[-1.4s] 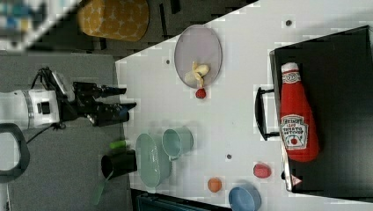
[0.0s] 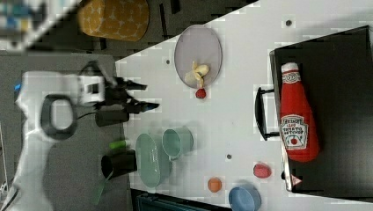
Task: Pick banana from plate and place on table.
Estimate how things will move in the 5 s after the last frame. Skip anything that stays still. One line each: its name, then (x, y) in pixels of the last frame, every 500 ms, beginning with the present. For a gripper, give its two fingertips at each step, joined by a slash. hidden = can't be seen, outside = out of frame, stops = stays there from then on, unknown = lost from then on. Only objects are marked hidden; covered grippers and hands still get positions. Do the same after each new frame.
peeled toy banana: (198, 73) (198, 73) (198, 73) (198, 74) (200, 75) (200, 76) (166, 83) (131, 89) (148, 104) (220, 127) (231, 130)
black robot gripper: (146, 87)/(159, 105) (159, 75)/(171, 94) (171, 64)/(183, 82) (181, 64)/(192, 80) (189, 72)/(199, 84) (196, 80)/(204, 88) (161, 87)/(169, 99) (125, 95)/(133, 109) (142, 109)/(149, 123) (213, 129)/(221, 141) (215, 122)/(224, 141)

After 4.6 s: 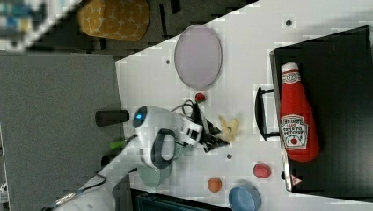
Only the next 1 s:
black robot gripper: (221, 132)/(230, 143) (215, 121)/(223, 140) (161, 102)/(173, 126)

